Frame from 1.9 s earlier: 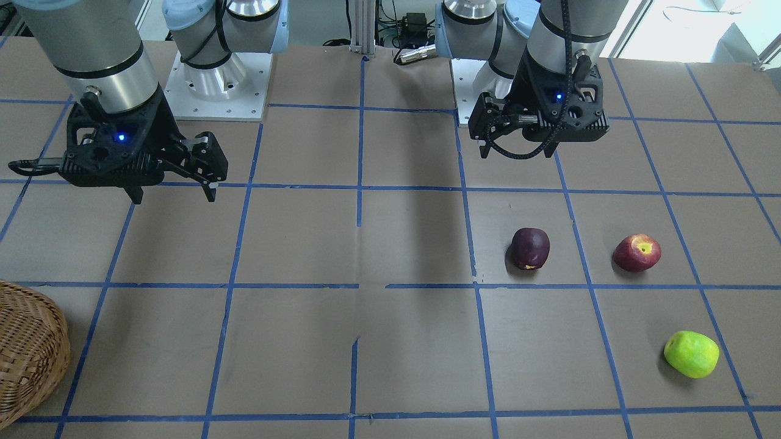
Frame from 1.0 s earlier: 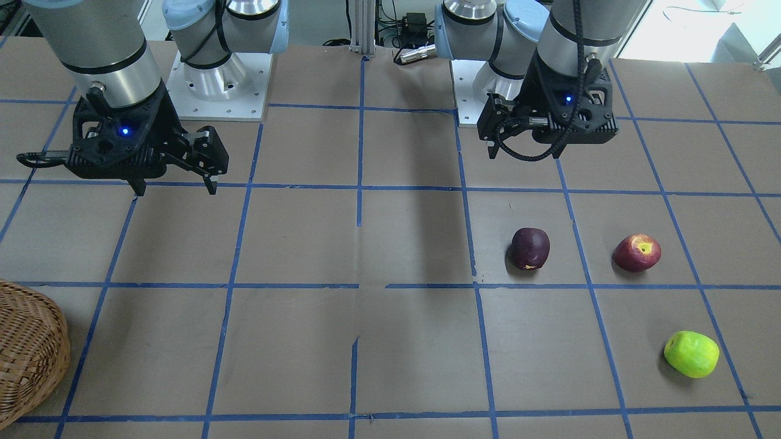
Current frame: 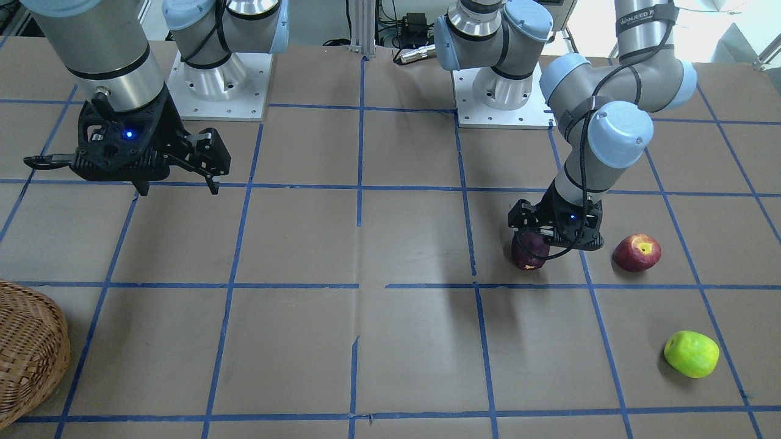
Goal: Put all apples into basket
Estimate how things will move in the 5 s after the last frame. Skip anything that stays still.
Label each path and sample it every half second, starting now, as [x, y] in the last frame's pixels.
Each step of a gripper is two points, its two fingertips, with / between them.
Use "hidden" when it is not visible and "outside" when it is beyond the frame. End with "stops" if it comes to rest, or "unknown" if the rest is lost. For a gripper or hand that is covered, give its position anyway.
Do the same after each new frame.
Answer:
dark purple apple: [530, 248] [530, 248] [523, 249] [442, 269] [404, 274] [383, 273] [363, 272] [356, 272] stops
robot's left gripper: [562, 240]/[518, 235] [545, 248]/[505, 242] [539, 257]/[506, 253] [467, 272]/[432, 269] [383, 270]/[349, 268] [378, 269]/[336, 269] [438, 275]/[393, 280] [583, 275]/[535, 274] [657, 267]/[613, 259] [668, 264]/[625, 252] [658, 259]/[618, 247]
robot's right gripper: [214, 191]/[149, 192] [213, 191]/[149, 192] [213, 191]/[149, 192] [213, 192]/[149, 192] [214, 191]/[149, 192] [208, 192]/[143, 192] [203, 195]/[138, 195] [281, 211]/[222, 218] [363, 244]/[314, 253] [375, 275]/[330, 282] [377, 279]/[335, 283]

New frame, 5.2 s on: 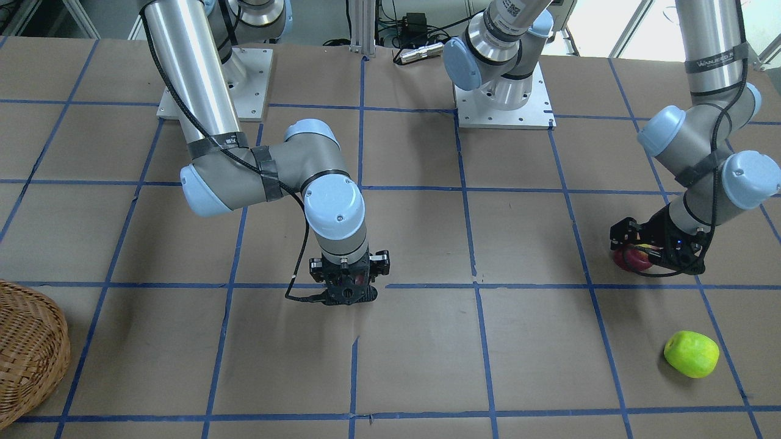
dark purple apple: [356, 272] [188, 309] hidden hidden hidden hidden hidden hidden hidden hidden hidden
red apple: [637, 252] [640, 255] [574, 269] [492, 275] [403, 272] [365, 277] [364, 276] [362, 276] [362, 276] [362, 276] [294, 289]
robot's left gripper: [653, 258]/[613, 247] [655, 259]/[621, 251] [611, 273]/[576, 269] [477, 271]/[444, 275] [387, 264]/[355, 271] [386, 271]/[346, 282] [466, 288]/[422, 300] [625, 301]/[576, 299] [713, 328]/[663, 321] [728, 349]/[679, 324] [715, 359]/[674, 323]
robot's right gripper: [370, 280]/[337, 284] [227, 317]/[184, 320] outside outside outside outside [113, 325]/[49, 343] [298, 315]/[242, 319] [390, 280]/[342, 279] [381, 277]/[336, 277] [380, 274]/[343, 275]

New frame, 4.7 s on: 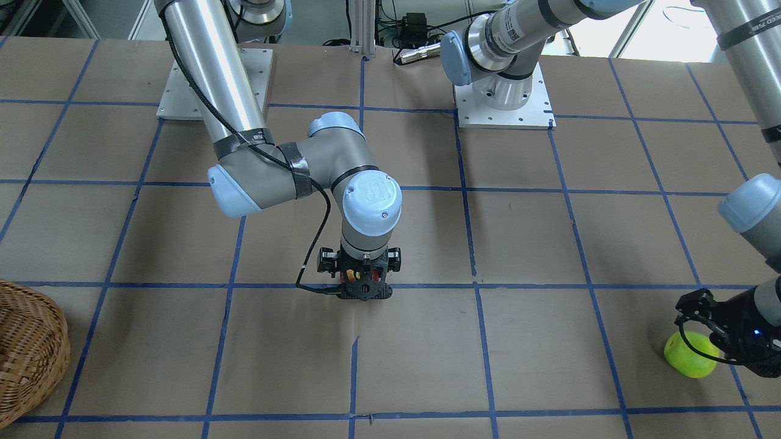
red apple: [362, 276] [260, 296] [157, 316] hidden hidden [13, 354] stops
green apple: [691, 354] [691, 354] [691, 354] [692, 356] [661, 338] [613, 312] [518, 296] [423, 279] [357, 267] stops
robot's left gripper: [725, 353]/[679, 322] [711, 361]/[671, 325] [714, 369]/[674, 333] [723, 374]/[679, 339] [707, 359]/[672, 336] [634, 314]/[598, 308] [500, 278]/[467, 281] [392, 260]/[358, 265] [389, 259]/[345, 265] [441, 228]/[392, 230] [513, 170]/[459, 166]
robot's right gripper: [379, 274]/[335, 274] [377, 278]/[339, 278] [214, 306]/[164, 306] [16, 314]/outside outside outside [3, 329]/outside [84, 336]/[17, 355] [129, 328]/[68, 342] [237, 290]/[182, 303] [336, 254]/[286, 265]

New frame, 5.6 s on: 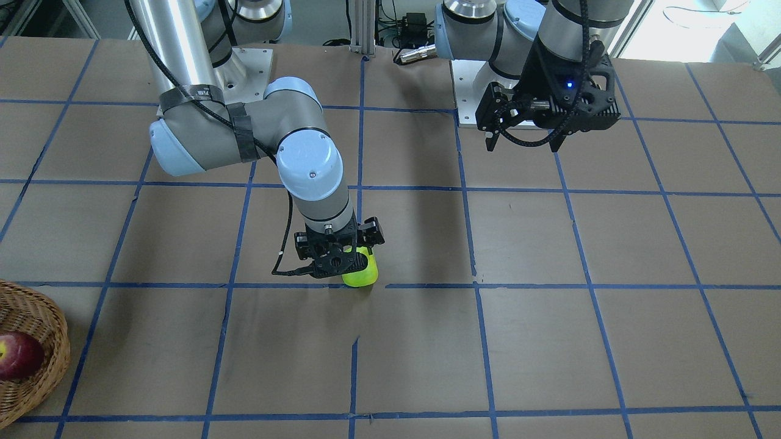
green apple: [359, 267] [344, 270] [329, 273] [317, 276] hidden hidden hidden hidden hidden hidden hidden
robot's right gripper: [369, 253]/[324, 261] [380, 265]/[337, 272] [377, 278]/[344, 283] [305, 294]/[265, 295] [72, 317]/[22, 320] outside outside outside [86, 270]/[16, 275] [227, 187]/[166, 188] [233, 174]/[168, 178]

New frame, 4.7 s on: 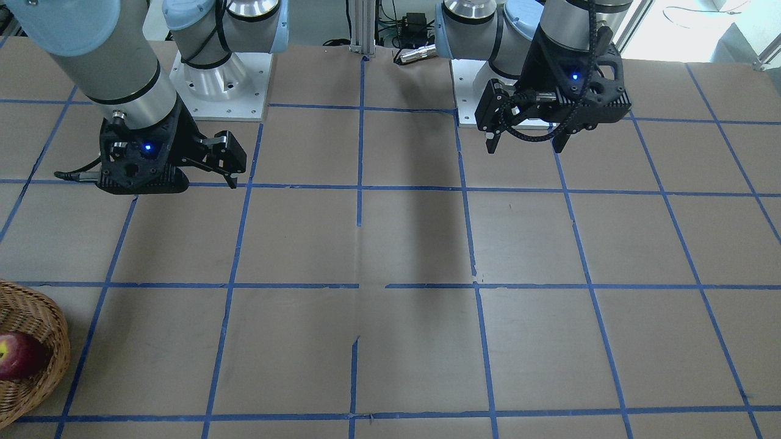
robot's right gripper: [233, 184]/[172, 186] [223, 173]/[157, 177] [204, 175]/[138, 179] [205, 173]/[140, 177] [206, 172]/[141, 177] [206, 172]/[141, 176] [206, 172]/[141, 176] [206, 172]/[141, 176] [207, 172]/[142, 176] [212, 170]/[147, 174] [189, 171]/[121, 172]

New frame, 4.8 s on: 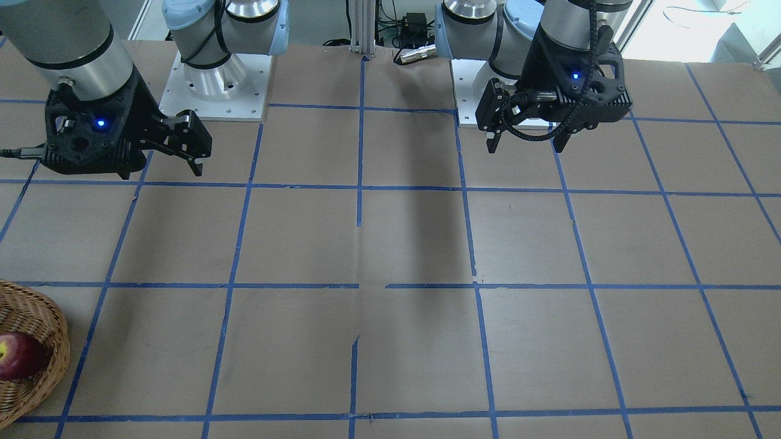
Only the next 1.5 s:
robot's right gripper: [197, 171]/[130, 174] [209, 170]/[144, 174] [216, 169]/[152, 175] [216, 169]/[152, 175]

